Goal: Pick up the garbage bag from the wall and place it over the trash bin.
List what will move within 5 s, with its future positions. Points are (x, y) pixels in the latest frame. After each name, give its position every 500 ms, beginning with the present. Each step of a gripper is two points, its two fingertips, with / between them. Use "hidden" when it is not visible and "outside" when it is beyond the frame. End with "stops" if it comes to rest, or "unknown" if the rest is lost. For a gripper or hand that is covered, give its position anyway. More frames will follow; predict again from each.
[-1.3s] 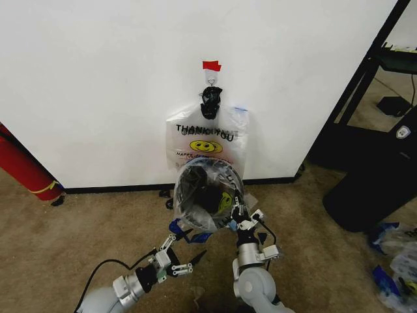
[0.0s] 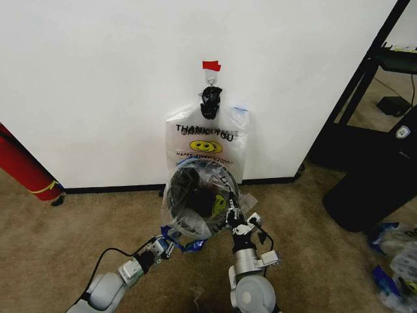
robot's left gripper: (185, 228)/(185, 228) (181, 237)/(185, 243) (189, 235)/(201, 258) (191, 232)/(201, 250) (196, 241)/(198, 244) (194, 239)/(194, 239) (195, 237)/(198, 242) (191, 235)/(191, 236) (191, 234)/(196, 240) (189, 230)/(197, 241) (191, 235)/(191, 235)

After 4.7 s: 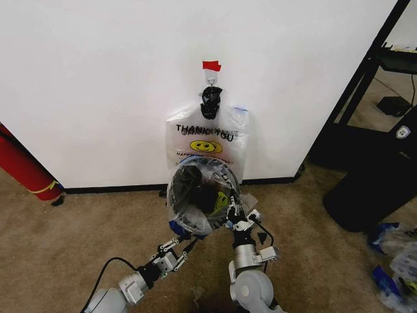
black round trash bin: (204, 194) (201, 197) (197, 200) (201, 207) (205, 214) (209, 222) (211, 232) (213, 235) stops
clear smiley garbage bag with blue handles: (203, 197) (200, 200) (197, 202) (201, 210) (205, 217) (209, 226) (211, 235) (213, 238) stops
robot's left gripper: (191, 232)/(196, 239) (189, 234)/(189, 234) (182, 228)/(182, 228) (186, 240)/(187, 244) (176, 235)/(180, 256) (120, 196)/(136, 218) (126, 200)/(144, 220) (123, 196)/(146, 214) (120, 194)/(145, 210) (108, 184)/(138, 194) (112, 174)/(141, 180)
robot's right gripper: (232, 191)/(232, 190) (231, 190)/(231, 190) (227, 195)/(227, 195) (230, 192)/(230, 192) (236, 195)/(236, 195) (239, 211)/(239, 211) (236, 222)/(235, 222) (240, 225)/(235, 223) (244, 228)/(229, 221) (266, 191)/(237, 193) (323, 195)/(284, 195)

